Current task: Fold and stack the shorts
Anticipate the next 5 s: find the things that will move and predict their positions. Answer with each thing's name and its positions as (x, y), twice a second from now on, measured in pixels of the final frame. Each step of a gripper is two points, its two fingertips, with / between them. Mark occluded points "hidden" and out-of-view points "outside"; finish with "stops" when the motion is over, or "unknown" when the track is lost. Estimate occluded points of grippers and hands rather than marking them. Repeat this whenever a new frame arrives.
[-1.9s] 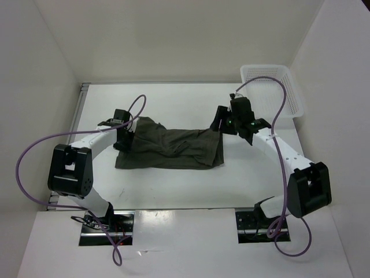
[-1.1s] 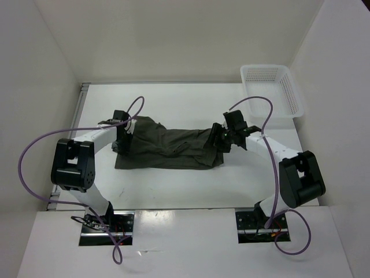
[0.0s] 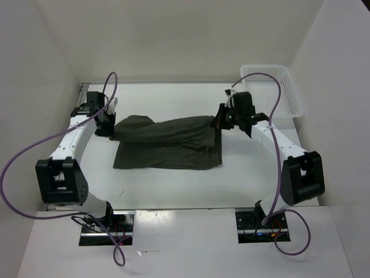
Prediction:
dark olive shorts: (168, 144) (166, 158) (166, 158) (166, 158) (166, 158) (166, 158) (166, 158) (166, 158) (166, 157) stops
robot's left gripper: (112, 137)/(112, 137) (117, 180)/(117, 180) (117, 180)/(117, 180) (112, 177)/(118, 177) (129, 124)/(140, 127) (197, 145)/(205, 154) (206, 150)/(211, 156) (207, 153)/(207, 153) (198, 139)/(198, 139) (195, 132)/(195, 132) (197, 128)/(197, 128)
robot's right gripper: (211, 125)/(211, 125) (215, 156)/(216, 157) (214, 152)/(222, 156) (209, 167)/(217, 171) (219, 148)/(227, 153) (222, 146)/(229, 151) (225, 146)/(232, 151) (223, 148)/(229, 152) (214, 152)/(220, 154) (213, 153)/(213, 153) (202, 148)/(202, 148)

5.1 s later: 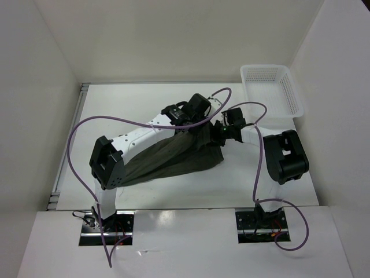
robot's left gripper: (197, 129)/(197, 129) (200, 143)/(200, 144) (197, 138)/(197, 138) (197, 136)/(197, 136) (199, 137)/(199, 137) (201, 142)/(202, 144) (199, 150)/(205, 158) (192, 146)/(199, 155) (129, 129)/(140, 131) (120, 140)/(130, 141) (126, 130)/(135, 130)
robot's right gripper: (203, 142)/(203, 142) (205, 130)/(205, 130) (218, 125)/(218, 125) (214, 153)/(214, 153) (204, 140)/(204, 140) (200, 131)/(200, 131) (214, 128)/(216, 131) (225, 114)/(229, 117) (199, 136)/(199, 136) (210, 157)/(210, 157) (219, 141)/(227, 145)

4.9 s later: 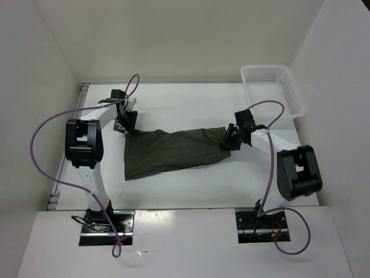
dark olive shorts: (173, 151) (174, 150) (174, 150) (178, 147) (181, 145) (181, 145) (181, 145) (181, 146) (182, 148) (183, 146) (186, 138)
robot's left gripper: (125, 132)/(134, 133) (125, 130)/(136, 131) (126, 138)/(137, 139) (131, 137)/(132, 137) (136, 132)/(144, 133) (141, 165)/(149, 170) (140, 162)/(145, 166) (138, 164)/(138, 164) (134, 169)/(139, 171) (131, 144)/(141, 146) (142, 141)/(151, 143)
robot's right gripper: (219, 146)/(222, 148) (217, 148)/(229, 157) (217, 148)/(229, 157) (228, 150)/(228, 150) (231, 145)/(231, 146) (230, 147)/(231, 147) (230, 147)/(231, 147) (230, 147)/(231, 147) (231, 147)/(232, 148) (234, 144)/(234, 144) (236, 117)/(236, 117)

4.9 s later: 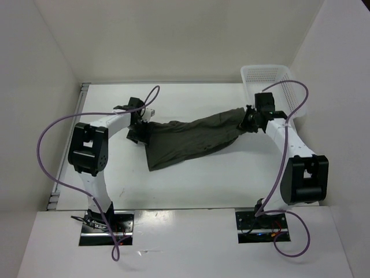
dark olive shorts: (190, 138) (177, 138) (170, 140) (166, 138) (166, 138) (166, 138) (171, 140) (172, 145) stops
robot's left gripper: (138, 143)/(148, 146) (155, 135)/(159, 136) (152, 133)/(157, 134) (123, 125)/(133, 123) (145, 120)/(155, 122) (149, 134)/(155, 135) (152, 136)/(152, 136) (144, 158)/(148, 157) (139, 147)/(146, 146) (148, 131)/(155, 132) (148, 135)/(155, 136)
robot's right gripper: (238, 128)/(239, 128) (179, 120)/(180, 120) (152, 137)/(155, 135) (143, 142)/(153, 134) (173, 142)/(182, 136) (183, 147)/(189, 144) (193, 148)/(193, 148) (189, 155)/(199, 150) (180, 139)/(187, 134) (179, 154)/(179, 154) (180, 158)/(181, 157)

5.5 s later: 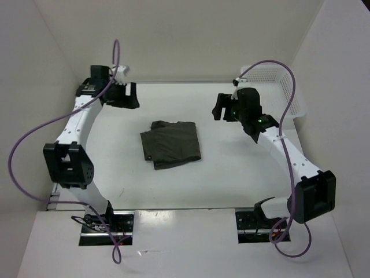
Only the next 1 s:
robot's left gripper: (124, 104)/(139, 106) (80, 121)/(98, 117) (69, 119)/(88, 115)
robot's right gripper: (212, 111)/(228, 111) (220, 116)/(236, 119) (225, 115)/(242, 119)

